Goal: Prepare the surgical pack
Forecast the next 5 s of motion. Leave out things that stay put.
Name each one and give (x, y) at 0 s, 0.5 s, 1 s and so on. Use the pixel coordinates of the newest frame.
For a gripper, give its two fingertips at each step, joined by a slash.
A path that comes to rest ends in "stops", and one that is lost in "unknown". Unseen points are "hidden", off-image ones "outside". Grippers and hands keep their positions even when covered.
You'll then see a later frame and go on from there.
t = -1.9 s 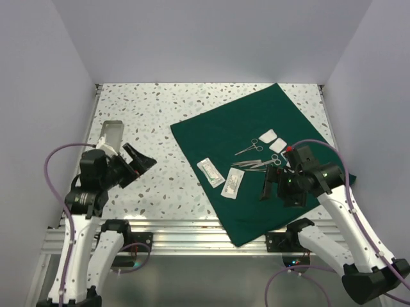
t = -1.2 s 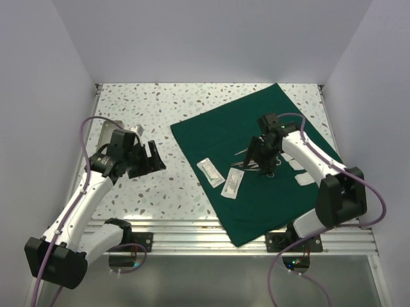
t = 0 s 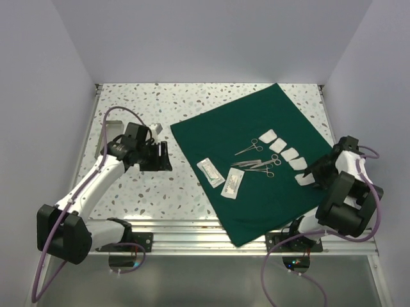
white gauze pad: (305, 179) (305, 179) (305, 179) (304, 179) (311, 173) (304, 159) (297, 154) (299, 156) (298, 159) stops
robot's left gripper: (159, 169)/(172, 169) (163, 172)/(176, 174) stops
robot's right gripper: (305, 177)/(312, 187) (306, 179)/(310, 185) (307, 179)/(311, 184) (308, 180)/(310, 183) (315, 177)/(315, 177) (306, 160)/(306, 160) (301, 153)/(301, 153) (303, 158)/(303, 158) (302, 163)/(302, 163) (303, 165)/(303, 165) (300, 166)/(304, 172)

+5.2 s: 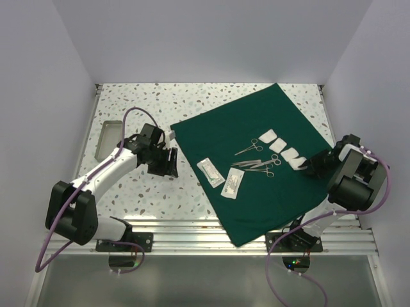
white gauze pad: (298, 162) (298, 162) (298, 162) (298, 162) (298, 162) (297, 162) (294, 156) (292, 150) (290, 152) stops
white gauze pad: (298, 164) (298, 164) (298, 164) (298, 164) (298, 163) (297, 163) (294, 157) (292, 150) (290, 152) stops
robot's right gripper: (300, 167)/(303, 173) (300, 167)/(303, 171) (297, 168)/(300, 174) (296, 165)/(298, 171) (296, 164)/(297, 169) (298, 167)/(298, 167) (299, 152)/(299, 152) (292, 150)/(292, 150) (290, 155)/(290, 155) (288, 156)/(290, 159) (290, 155)/(295, 160)

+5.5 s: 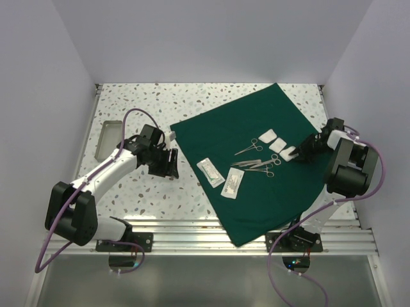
white gauze pad: (289, 153) (288, 152) (290, 150) (262, 138) (219, 147) (202, 161) (199, 164) (196, 163) (186, 156) (142, 131) (115, 125)
white gauze pad: (289, 153) (288, 153) (290, 150) (262, 138) (219, 147) (202, 161) (199, 164) (196, 163) (186, 156) (142, 131) (115, 125)
white gauze pad: (289, 154) (288, 154) (290, 151) (262, 138) (219, 147) (202, 161) (199, 164) (196, 163) (186, 156) (142, 131) (115, 125)
robot's left gripper: (166, 175)/(178, 176) (166, 175)/(178, 177) (167, 174)/(181, 175) (181, 159)/(195, 159) (189, 150)/(197, 154) (191, 157)/(196, 163) (194, 160)/(196, 165) (196, 163)/(197, 165) (194, 161)/(194, 161) (140, 130)/(140, 130) (112, 124)/(112, 124)
robot's right gripper: (290, 155)/(293, 159) (290, 153)/(292, 156) (291, 155)/(291, 155) (278, 134)/(278, 134) (216, 147)/(216, 147) (206, 161)/(206, 161) (202, 164)/(202, 164) (200, 162)/(200, 162) (199, 161)/(207, 162) (219, 175)/(233, 174) (219, 170)/(234, 169)

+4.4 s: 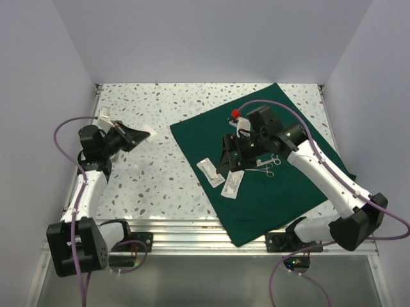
white gauze pad: (148, 132) (116, 125) (113, 124) (115, 127) (114, 126) (112, 129) hidden hidden (111, 130) stops
white gauze pad: (148, 132) (116, 125) (113, 124) (115, 127) (114, 126) (112, 129) hidden hidden (111, 130) stops
white gauze pad: (148, 132) (116, 125) (113, 124) (115, 127) (114, 126) (112, 129) hidden hidden (111, 130) stops
robot's left gripper: (148, 133)/(148, 133) (112, 124)/(112, 124) (109, 123)/(109, 123) (115, 127)/(115, 127) (113, 125)/(113, 124) (112, 134)/(116, 123) (105, 142)/(114, 127) (133, 167)/(147, 157) (144, 176)/(160, 171) (156, 181)/(172, 179) (157, 180)/(173, 178)
robot's right gripper: (217, 171)/(230, 170) (219, 172)/(233, 171) (231, 158)/(245, 161) (231, 157)/(244, 160) (232, 157)/(245, 160) (232, 157)/(245, 160) (231, 152)/(245, 156) (238, 147)/(251, 154) (269, 152)/(280, 162) (272, 151)/(280, 158) (274, 146)/(279, 151)

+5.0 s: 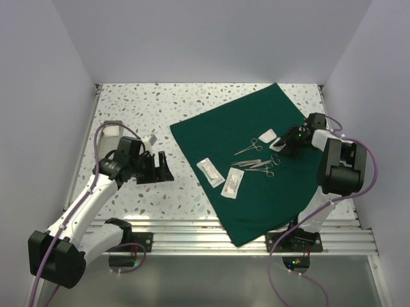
white gauze pad: (278, 145) (278, 145) (277, 143) (276, 142) (275, 141) (275, 141) (275, 140) (274, 139) (270, 134) (258, 128) (262, 130)
robot's right gripper: (274, 146)/(279, 151) (276, 147)/(281, 152) (277, 147)/(282, 152) (277, 144)/(280, 149) (278, 143)/(282, 147) (280, 140)/(284, 145) (278, 138)/(281, 143) (278, 139)/(278, 139) (279, 126)/(279, 126) (262, 128)/(262, 128) (267, 129)/(267, 129)

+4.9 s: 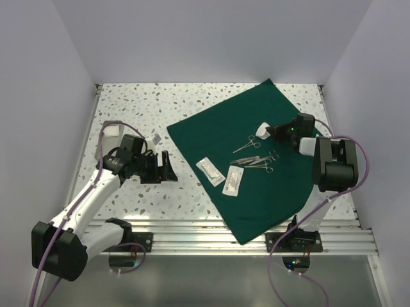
white gauze pad: (262, 130) (263, 131) (263, 132) (264, 132) (265, 132) (264, 132) (264, 132) (264, 132) (254, 131) (214, 129) (191, 157)
white gauze pad: (265, 132) (265, 132) (265, 132) (265, 132) (265, 132) (265, 132) (265, 132) (264, 132) (254, 131) (214, 129) (191, 157)
robot's left gripper: (161, 181)/(177, 179) (161, 181)/(177, 179) (161, 181)/(177, 179) (161, 181)/(177, 179) (162, 181)/(177, 179) (162, 181)/(178, 179) (162, 181)/(178, 179) (162, 181)/(178, 179) (163, 178)/(179, 176) (178, 158)/(188, 157) (180, 161)/(185, 160)
robot's right gripper: (267, 129)/(267, 129) (268, 131)/(268, 131) (268, 132)/(268, 132) (270, 132)/(270, 132) (269, 131)/(272, 137) (266, 136)/(269, 143) (263, 132)/(266, 140) (262, 133)/(263, 138) (263, 134)/(263, 134) (217, 132)/(217, 132) (194, 164)/(194, 164)

